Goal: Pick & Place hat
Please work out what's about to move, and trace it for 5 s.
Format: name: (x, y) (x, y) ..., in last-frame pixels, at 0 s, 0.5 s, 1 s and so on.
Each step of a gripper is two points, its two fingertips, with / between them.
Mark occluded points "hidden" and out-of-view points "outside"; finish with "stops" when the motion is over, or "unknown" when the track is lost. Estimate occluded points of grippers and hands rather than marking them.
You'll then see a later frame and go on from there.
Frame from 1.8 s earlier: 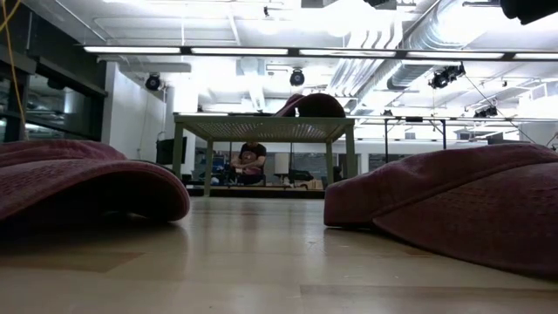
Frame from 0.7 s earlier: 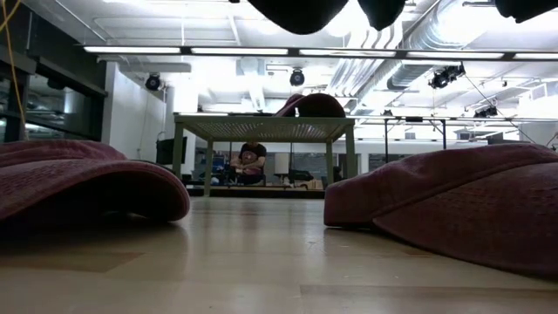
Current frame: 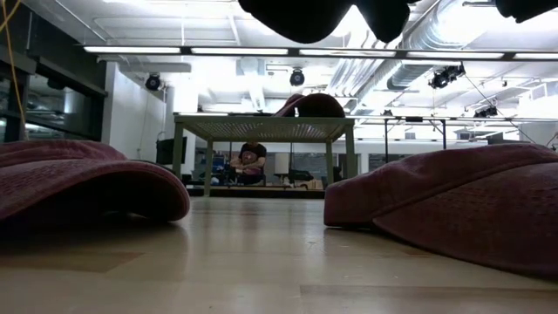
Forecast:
dark green cap: (296, 13) (286, 10) (284, 15) (268, 44) (248, 78) (244, 75) (234, 56) (236, 50) (235, 44) (236, 40) (241, 39)
robot's left gripper: outside outside outside outside outside outside (185, 23)/outside (166, 63)/(158, 45) (161, 70)/(132, 57) (156, 72)/(112, 76) (167, 36)/(132, 56)
robot's right gripper: outside outside outside (332, 19)/(332, 19) (330, 47)/(330, 46) (324, 50)/(323, 49) (339, 30)/(339, 29) (366, 15)/(366, 15) (367, 8)/(367, 8) (363, 11)/(363, 11) (349, 16)/(349, 15)

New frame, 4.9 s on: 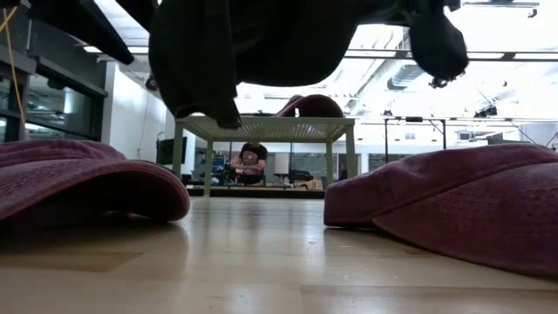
dark green cap: (240, 42) (244, 27) (247, 21) (250, 22) (257, 27) (246, 32) (204, 41) (183, 49) (247, 52) (301, 51) (313, 34)
robot's left gripper: (169, 42)/(134, 60) (181, 9)/(158, 34) outside/(178, 14) outside outside outside outside outside outside outside outside
robot's right gripper: (353, 18)/(353, 18) outside outside outside (345, 6)/outside (330, 10)/(338, 1) (330, 10)/(330, 19) outside/(292, 1) outside outside/(299, 7) outside

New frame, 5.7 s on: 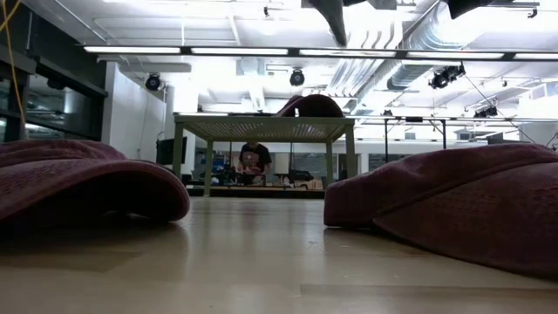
dark green cap: (330, 10) (332, 12) (335, 13) (335, 57) (334, 96) (335, 76) (357, 102) (357, 110) (357, 115) (357, 113) (357, 109)
robot's left gripper: outside outside outside outside outside (264, 10)/outside (268, 40)/(283, 12) (284, 81)/(305, 56) (302, 80)/(319, 45) (312, 86)/(331, 50) (318, 79)/(336, 39)
robot's right gripper: outside outside outside outside outside outside (347, 3)/(346, 3) (365, 36)/(365, 36) (369, 45)/(369, 45) (367, 40)/(367, 40) (365, 33)/(365, 33)

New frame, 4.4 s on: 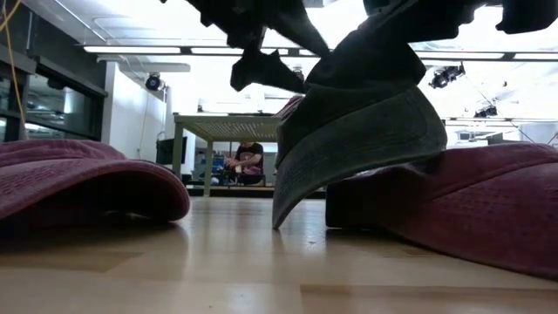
dark green cap: (357, 113) (357, 110) (357, 107) (355, 107) (362, 109) (399, 88) (386, 63) (398, 62) (402, 60) (386, 62) (382, 62)
robot's left gripper: (308, 87)/(326, 53) (316, 81)/(334, 42) (320, 74)/(331, 50) (319, 71)/(319, 70) (301, 36)/(303, 27) (310, 5)/outside outside outside outside outside outside
robot's right gripper: (368, 40)/(368, 40) (366, 36)/(366, 36) (364, 33)/(364, 33) (363, 30)/(363, 30) (386, 7)/(386, 7) outside outside outside outside outside outside

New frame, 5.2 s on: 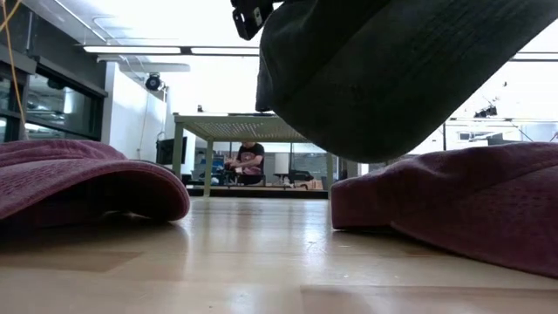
dark green cap: (384, 61) (378, 60) (331, 68) (273, 78) (241, 57) (215, 29) (214, 26) (229, 43) (238, 67) (241, 86) (241, 93)
robot's left gripper: outside outside outside outside outside outside outside outside (229, 31)/(229, 31) (234, 61)/(234, 61) (235, 76)/(235, 76)
robot's right gripper: outside outside outside outside (348, 2)/(343, 13) (358, 41)/(354, 51) (360, 42)/(356, 56) (363, 26)/(358, 44) (370, 17)/(363, 39) stops

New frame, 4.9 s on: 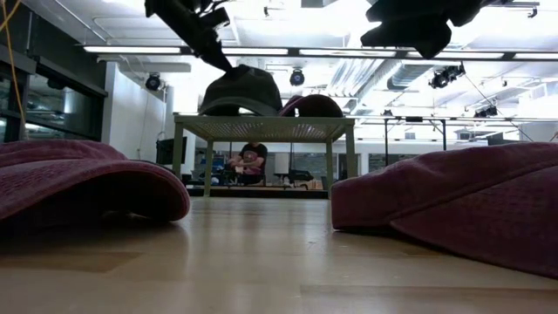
dark green cap: (241, 92) (241, 95) (241, 98) (237, 105) stops
robot's left gripper: (235, 73)/(235, 73) (236, 77)/(236, 77) (235, 77)/(236, 77) (234, 77)/(236, 78) (245, 58)/(248, 57) (278, 41)/(278, 36) (285, 30)/(284, 24) (275, 17)/(275, 8) (263, 33)/(267, 25) (255, 70)/(262, 64) (271, 56)/(279, 46)
robot's right gripper: (369, 18)/(364, 40) (368, 20)/(363, 40) (373, 32)/(367, 50) (386, 47)/(377, 61) (461, 77)/(443, 97) (508, 115)/(490, 133) (520, 138)/(503, 156) (536, 140)/(528, 164) (545, 154)/(542, 174) (552, 164)/(545, 180) outside/(556, 188)

